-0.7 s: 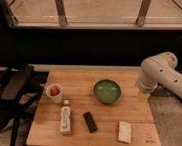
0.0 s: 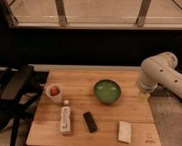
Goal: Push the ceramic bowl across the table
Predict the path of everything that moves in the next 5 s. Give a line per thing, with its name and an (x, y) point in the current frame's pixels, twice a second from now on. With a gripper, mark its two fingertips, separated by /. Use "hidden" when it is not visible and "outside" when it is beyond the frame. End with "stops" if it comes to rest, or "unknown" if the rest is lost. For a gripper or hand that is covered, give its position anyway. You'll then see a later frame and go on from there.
robot's right gripper: (139, 103)/(135, 86) (139, 103)/(135, 86) (139, 103)/(135, 86) (137, 99)/(135, 88) (135, 97)/(133, 89) (133, 94)/(133, 92) (131, 93)/(131, 92) (130, 93)/(129, 92) (128, 93)/(127, 91) (126, 93)/(126, 91) (124, 92)/(123, 90)

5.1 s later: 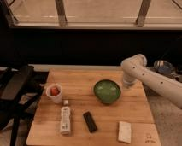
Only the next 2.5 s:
green ceramic bowl: (107, 92) (107, 92) (107, 92) (105, 91) (97, 89) (92, 87)
robot's right gripper: (123, 91)/(123, 90) (124, 92)/(124, 90) (125, 98)/(125, 96) (122, 97)/(121, 96) (112, 95)/(111, 94) (105, 93)/(105, 91)

